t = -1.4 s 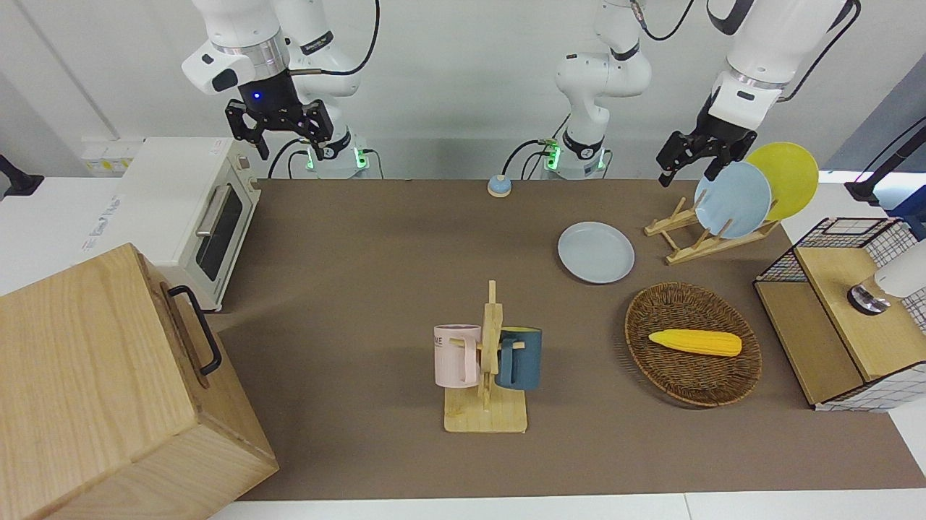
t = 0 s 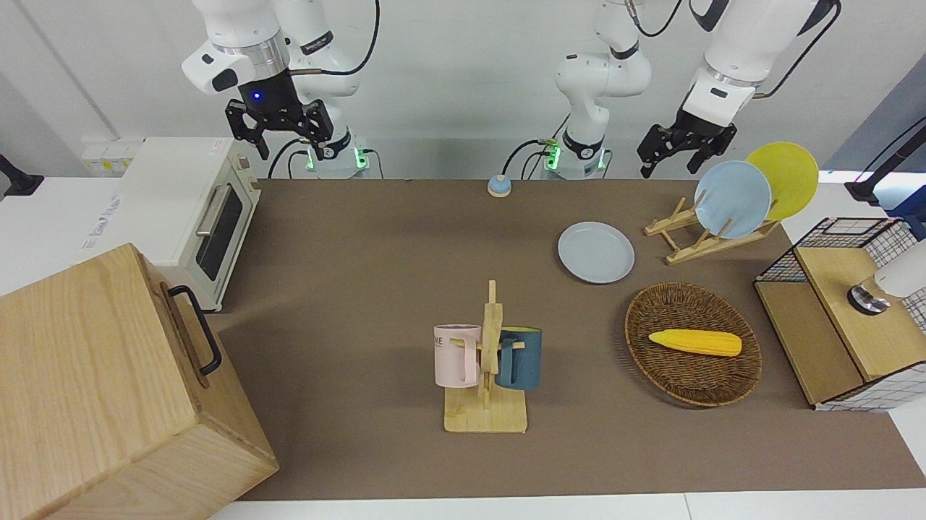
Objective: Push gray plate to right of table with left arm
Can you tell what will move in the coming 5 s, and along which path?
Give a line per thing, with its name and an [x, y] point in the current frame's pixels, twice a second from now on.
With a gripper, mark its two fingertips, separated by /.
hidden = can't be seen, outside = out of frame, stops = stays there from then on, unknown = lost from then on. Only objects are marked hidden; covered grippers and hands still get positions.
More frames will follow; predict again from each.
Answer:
gray plate: [596, 251] [596, 251] [596, 251] [596, 251] [596, 251] [596, 251] [596, 251] [598, 252] [594, 255] [575, 257] [546, 257]
robot's left gripper: [646, 175]/[689, 170] [639, 183]/[681, 178] [630, 210]/[667, 203] [613, 215]/[647, 209] [620, 228]/[651, 222] [619, 238]/[647, 233] [618, 245]/[643, 241] [625, 246]/[628, 245] [624, 246]/[625, 246] [603, 248]/[605, 248] [572, 247]/[573, 247]

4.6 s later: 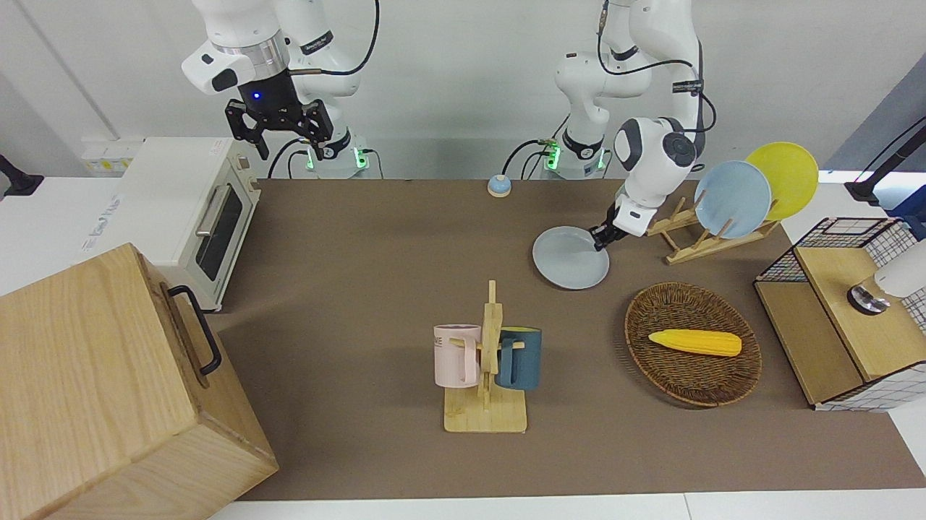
gray plate: [570, 257] [540, 257] [508, 256] [475, 254] [443, 252] [414, 248] stops
robot's left gripper: [598, 248]/[599, 248] [568, 247]/[569, 247] [535, 246]/[536, 246] [502, 243]/[503, 243] [474, 244]/[475, 244] [445, 240]/[446, 240] [435, 238]/[448, 236] [431, 237]/[462, 232] [472, 228]/[504, 223] [522, 216]/[556, 209] [579, 204]/[617, 197]

